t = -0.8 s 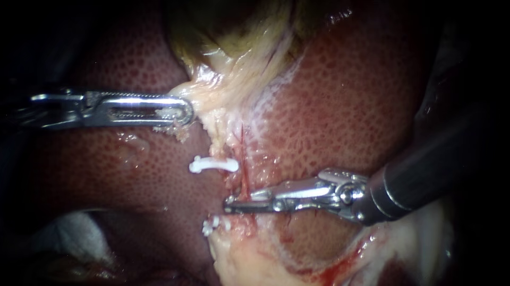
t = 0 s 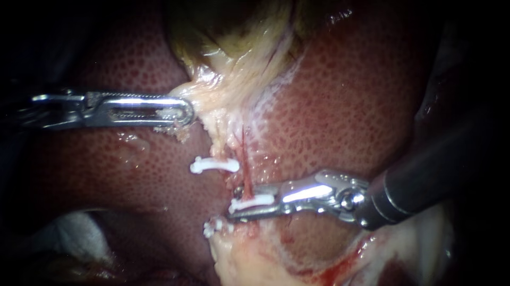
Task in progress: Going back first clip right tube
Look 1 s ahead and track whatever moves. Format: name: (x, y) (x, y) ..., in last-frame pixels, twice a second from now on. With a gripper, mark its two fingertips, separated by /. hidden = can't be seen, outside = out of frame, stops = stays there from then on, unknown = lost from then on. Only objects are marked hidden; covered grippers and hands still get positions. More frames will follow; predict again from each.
right gripper: (234, 191)/(229, 216) (277, 162)/(273, 200) (321, 137)/(323, 181)

